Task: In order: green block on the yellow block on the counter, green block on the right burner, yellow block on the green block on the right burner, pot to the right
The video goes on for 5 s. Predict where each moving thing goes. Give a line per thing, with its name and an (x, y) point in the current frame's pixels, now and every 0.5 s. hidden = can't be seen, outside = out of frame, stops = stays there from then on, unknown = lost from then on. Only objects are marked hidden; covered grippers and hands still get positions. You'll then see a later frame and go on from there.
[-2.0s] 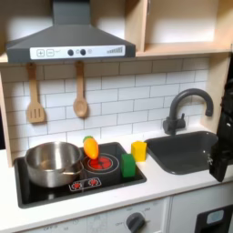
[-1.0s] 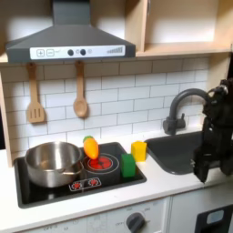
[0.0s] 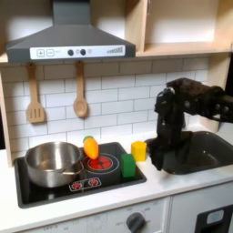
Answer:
green block: (128, 165) (128, 165) (128, 165) (128, 165) (128, 165) (128, 165) (128, 165) (128, 165) (127, 164) (128, 158) (128, 153)
gripper: (171, 162) (153, 159) (140, 157) (129, 157) (130, 159) (133, 162) (132, 166) (128, 164) (125, 165) (125, 162) (126, 150)

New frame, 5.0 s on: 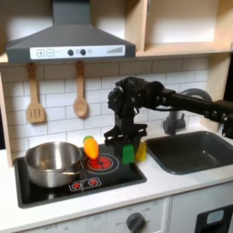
green block: (128, 153) (134, 145) (139, 138) (141, 135) (141, 134) (139, 135) (140, 136) stops
gripper: (126, 150) (131, 141) (136, 135) (140, 131) (138, 131) (136, 132) (138, 134) (139, 135) (139, 138) (139, 130) (140, 124)

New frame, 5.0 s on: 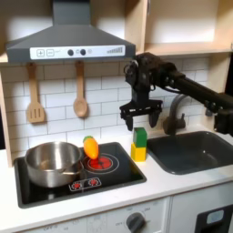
gripper: (140, 124) (140, 135) (137, 149) (136, 163) (137, 172) (130, 165) (123, 150) (118, 135) (113, 124) (109, 105) (99, 95)

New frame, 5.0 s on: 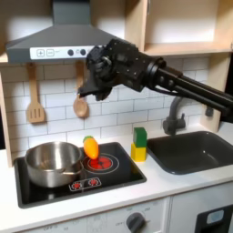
gripper: (99, 95) (96, 84) (97, 74) (91, 64) (88, 60) (88, 58) (81, 55) (83, 54) (83, 53) (84, 55) (98, 68)

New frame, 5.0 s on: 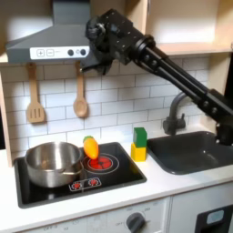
gripper: (98, 68) (110, 91) (121, 130) (129, 153) (130, 170) (131, 170) (130, 169) (130, 170) (128, 171) (135, 165) (135, 160)

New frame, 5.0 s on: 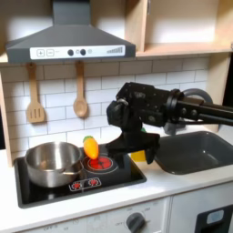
gripper: (135, 160) (132, 163) (130, 160) (130, 155) (130, 156) (130, 155) (130, 155) (129, 156) (122, 150) (124, 135) (127, 135)

